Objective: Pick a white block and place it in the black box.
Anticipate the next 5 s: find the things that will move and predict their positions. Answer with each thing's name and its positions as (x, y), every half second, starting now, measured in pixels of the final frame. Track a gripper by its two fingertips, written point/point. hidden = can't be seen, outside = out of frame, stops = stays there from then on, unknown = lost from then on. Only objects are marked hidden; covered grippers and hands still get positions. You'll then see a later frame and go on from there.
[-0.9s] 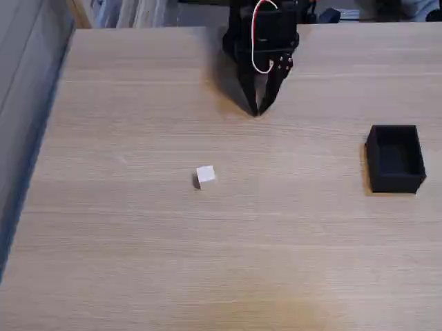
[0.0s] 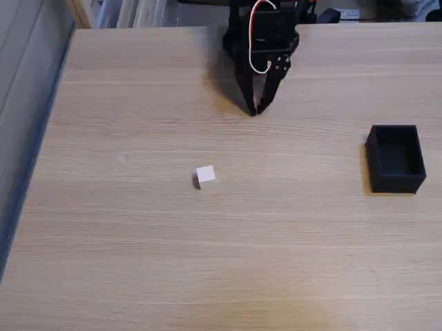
gripper: (257, 112)/(257, 112) (257, 112)/(257, 112) (257, 113)/(257, 113) (252, 106)/(257, 106) (225, 109)/(250, 110) (201, 137)/(232, 139) (191, 160)/(222, 162) (190, 176)/(221, 179) (191, 184)/(223, 187) (192, 186)/(208, 187) (196, 180)/(208, 181)

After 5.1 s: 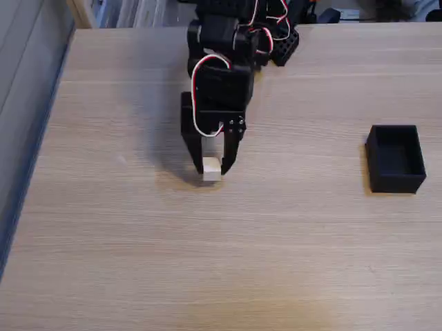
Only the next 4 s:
white block: (212, 169) (298, 137) (373, 121) (401, 129) (398, 143) (394, 157) (392, 162) stops
gripper: (206, 175)/(218, 176) (288, 145)/(300, 143) (366, 130)/(376, 124) (399, 139)/(409, 132) (405, 142)/(424, 128) (356, 138)/(356, 138) (274, 121)/(274, 121) (258, 112)/(258, 112) (263, 112)/(263, 112)

